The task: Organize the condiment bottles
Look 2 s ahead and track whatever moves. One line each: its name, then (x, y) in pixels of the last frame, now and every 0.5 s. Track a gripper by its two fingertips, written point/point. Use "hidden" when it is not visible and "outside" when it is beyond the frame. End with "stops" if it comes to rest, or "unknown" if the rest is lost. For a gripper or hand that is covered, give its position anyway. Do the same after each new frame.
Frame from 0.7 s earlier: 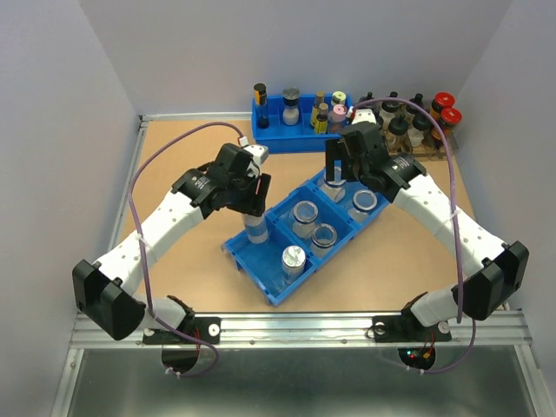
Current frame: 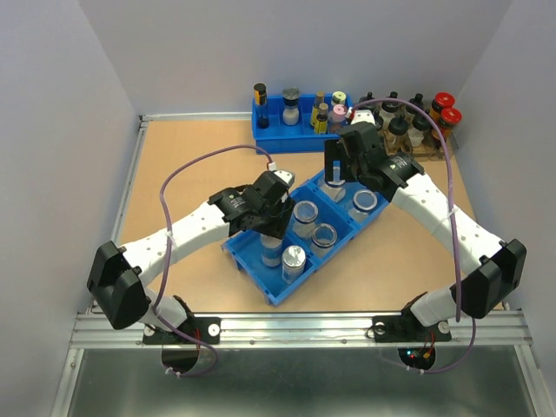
robot's left gripper: (263, 223)/(284, 231) (269, 227)/(291, 234) (264, 220)/(295, 226) (260, 167)/(296, 170) (226, 144)/(265, 146)
robot's right gripper: (332, 167)/(365, 165) (332, 167)/(364, 165) (328, 170)/(360, 167) (330, 170)/(363, 167) (355, 186)/(387, 185)

